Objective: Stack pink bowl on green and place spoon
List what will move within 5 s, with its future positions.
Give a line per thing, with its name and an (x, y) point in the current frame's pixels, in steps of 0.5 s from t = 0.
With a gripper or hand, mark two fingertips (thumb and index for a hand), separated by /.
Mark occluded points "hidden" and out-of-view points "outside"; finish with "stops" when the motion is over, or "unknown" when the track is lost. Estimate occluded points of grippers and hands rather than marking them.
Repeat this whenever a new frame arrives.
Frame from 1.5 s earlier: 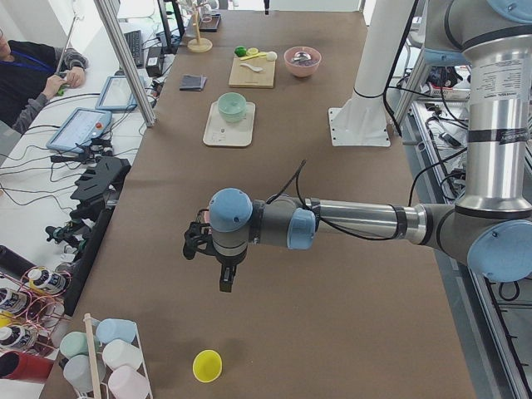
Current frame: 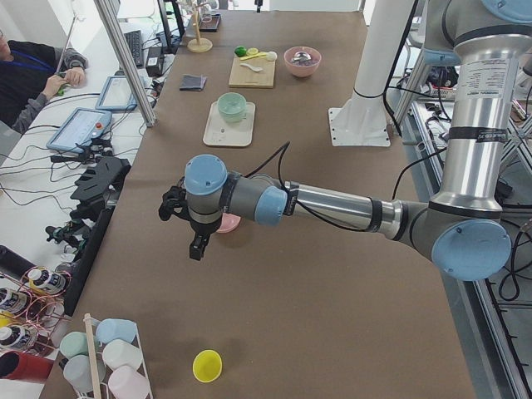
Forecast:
small pink bowl: (223, 219) (223, 219) (223, 219) (223, 219) (223, 219) (223, 219) (223, 219) (222, 214) (223, 187) (228, 149) (232, 112)
human hand on the right: (65, 75)/(66, 81) (65, 75)/(66, 81) (65, 75)/(66, 81) (65, 75)/(66, 81) (64, 75)/(66, 81) (64, 75)/(66, 81) (64, 75)/(66, 81) (60, 69)/(62, 75) (46, 56)/(47, 61) (28, 46)/(27, 49) (11, 37)/(8, 36)
robot's left gripper: (200, 254)/(212, 227) (194, 252)/(209, 226) (190, 240)/(206, 218) (195, 244)/(206, 221) (207, 242)/(216, 221) (214, 237)/(221, 223) (217, 235)/(221, 224) (219, 227)/(219, 227) (210, 196)/(210, 195) (215, 150)/(215, 149) (232, 122)/(232, 122)
robot's right gripper: (258, 13)/(256, 6) (259, 14)/(257, 7) (254, 22)/(250, 15) (250, 31)/(247, 24) stops

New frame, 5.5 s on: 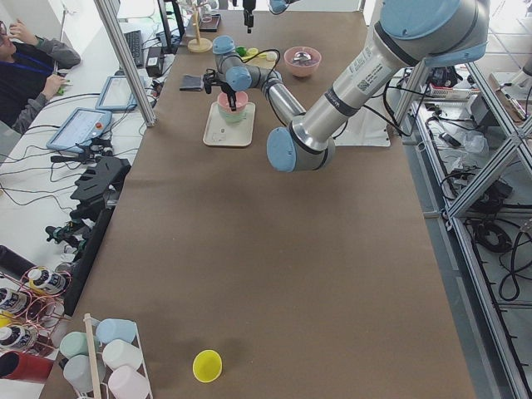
human hand on the right: (11, 35)/(9, 28) (11, 35)/(9, 29) (11, 36)/(10, 29) (12, 37)/(10, 29) (11, 37)/(10, 31) (14, 32)/(10, 27) (15, 32)/(9, 27) (15, 34)/(7, 28) (16, 35)/(5, 29) (20, 39)/(11, 39) (23, 42)/(18, 47)
robot's left gripper: (234, 111)/(234, 110) (234, 110)/(233, 109) (232, 113)/(232, 112) (233, 113)/(233, 113) (234, 114)/(234, 113) (234, 114)/(234, 111) (229, 119)/(229, 104) (211, 150)/(215, 132) (181, 205)/(194, 184) (178, 256)/(194, 229) (179, 260)/(195, 233)
robot's right gripper: (248, 33)/(245, 26) (248, 33)/(245, 26) (248, 33)/(245, 26) (248, 33)/(245, 25) (248, 33)/(245, 26) (248, 33)/(245, 25) (247, 34)/(244, 26) (245, 43)/(245, 35) (244, 51)/(247, 44) (244, 59)/(250, 51) (246, 65)/(252, 58)

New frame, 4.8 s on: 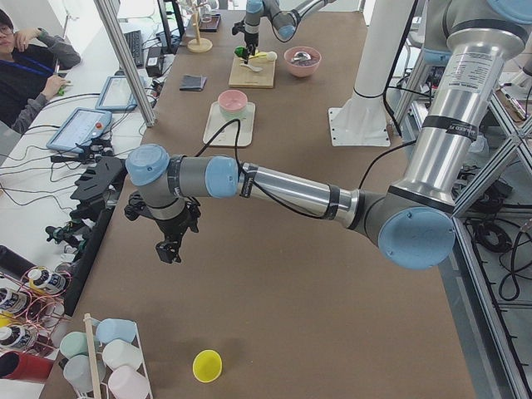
white spoon: (252, 67) (252, 67) (252, 67) (251, 67) (246, 67) (241, 67) (234, 73) (227, 79) (227, 86) (229, 91) (229, 94)
robot's left gripper: (178, 260)/(195, 233) (179, 261)/(195, 234) (182, 265)/(199, 238) (183, 265)/(199, 238) (183, 266)/(199, 239) (196, 282)/(210, 253) (210, 289)/(222, 259) (219, 290)/(230, 260) stops
robot's right gripper: (245, 64)/(252, 56) (247, 67)/(251, 62) (246, 69)/(250, 64) (247, 68)/(249, 66) (243, 68)/(243, 67) (235, 69)/(236, 68) (230, 69)/(231, 69) (220, 78)/(221, 78) (220, 87)/(221, 86) (223, 91)/(224, 90) (223, 94)/(224, 94)

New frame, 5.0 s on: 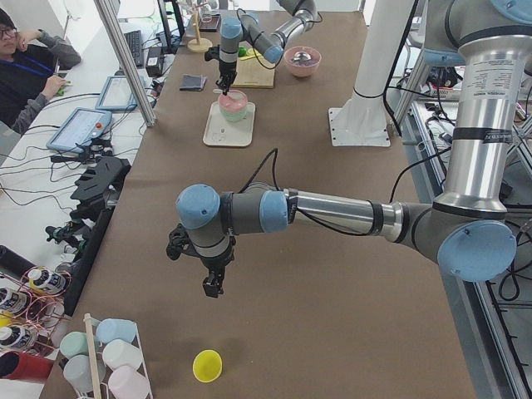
robot's left gripper: (220, 291)/(230, 261) (219, 290)/(230, 260) (219, 289)/(229, 259) (223, 288)/(227, 256) (221, 284)/(223, 253) (219, 284)/(222, 253) (216, 283)/(221, 252) (213, 280)/(219, 249) (214, 282)/(220, 252) stops
robot's right gripper: (223, 94)/(224, 93) (218, 98)/(227, 91) (213, 87)/(222, 78) (211, 66)/(218, 56) (218, 41)/(221, 32) (234, 20)/(235, 13) (254, 13)/(256, 6) (258, 12)/(260, 5) stops

